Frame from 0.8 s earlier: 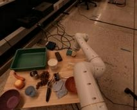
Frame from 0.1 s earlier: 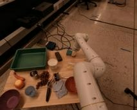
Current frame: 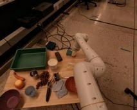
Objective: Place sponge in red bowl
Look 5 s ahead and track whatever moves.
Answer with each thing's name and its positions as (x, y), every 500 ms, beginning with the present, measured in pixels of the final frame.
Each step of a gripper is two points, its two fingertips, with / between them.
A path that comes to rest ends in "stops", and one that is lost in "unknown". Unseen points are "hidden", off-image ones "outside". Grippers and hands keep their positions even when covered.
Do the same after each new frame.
green sponge: (70, 53) (70, 52) (70, 47) (70, 46) (70, 46) (70, 46) (70, 49) (71, 52) (68, 54) (66, 57) (65, 62)
robot's right gripper: (72, 54)/(72, 53) (71, 52)/(71, 51) (72, 47)/(72, 47) (72, 46)/(72, 46) (72, 46)/(72, 46) (72, 46)/(72, 46) (72, 50)/(72, 49) (72, 52)/(72, 52) (70, 54)/(70, 53) (68, 57)/(68, 56) (66, 61)/(66, 61)

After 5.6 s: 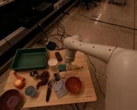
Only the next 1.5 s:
green sponge: (64, 68) (66, 72) (69, 76) (71, 79)
robot's right gripper: (65, 67)/(65, 66) (67, 71)/(66, 70) (70, 75)/(69, 74) (74, 81)/(73, 77)

